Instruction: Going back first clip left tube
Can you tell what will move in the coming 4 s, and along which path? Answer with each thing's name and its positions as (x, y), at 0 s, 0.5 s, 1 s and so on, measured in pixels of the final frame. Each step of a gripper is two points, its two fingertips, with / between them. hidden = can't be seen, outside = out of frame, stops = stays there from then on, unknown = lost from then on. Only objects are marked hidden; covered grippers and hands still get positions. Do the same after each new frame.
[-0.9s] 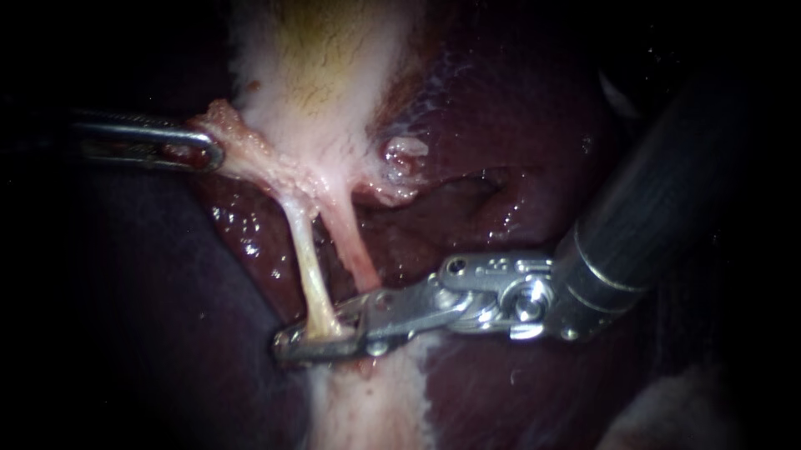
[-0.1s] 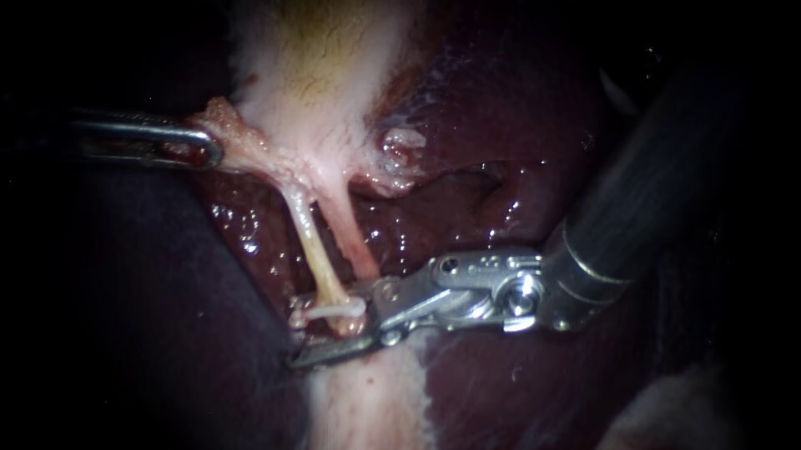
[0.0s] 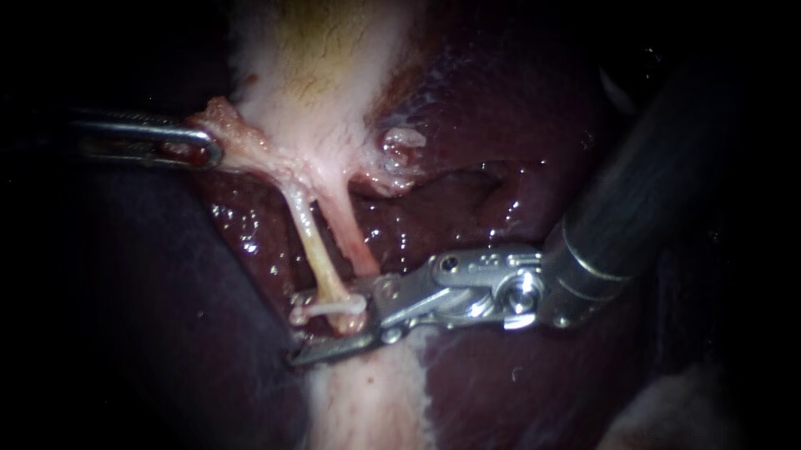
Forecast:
white surgical clip: (329, 309) (328, 290) (328, 289) (327, 290) (327, 290) (328, 291) (330, 292) (347, 299) (357, 300)
gallbladder with two tubes: (320, 130) (320, 130) (320, 130) (320, 130) (320, 130) (320, 130) (323, 131) (338, 135) (352, 138)
left gripper: (220, 146)/(217, 161) (222, 148)/(218, 162) (222, 148)/(218, 162) (220, 148)/(216, 162) (219, 148)/(215, 162) (219, 148)/(215, 162) (224, 150)/(220, 164) (255, 162)/(250, 176) (289, 169)/(284, 183)
right gripper: (293, 300)/(288, 360) (297, 269)/(289, 336) (297, 264)/(292, 333) (341, 257)/(342, 331) (388, 244)/(392, 320) (436, 220)/(441, 297) (471, 206)/(474, 285) (476, 207)/(479, 288) (476, 207)/(481, 288)

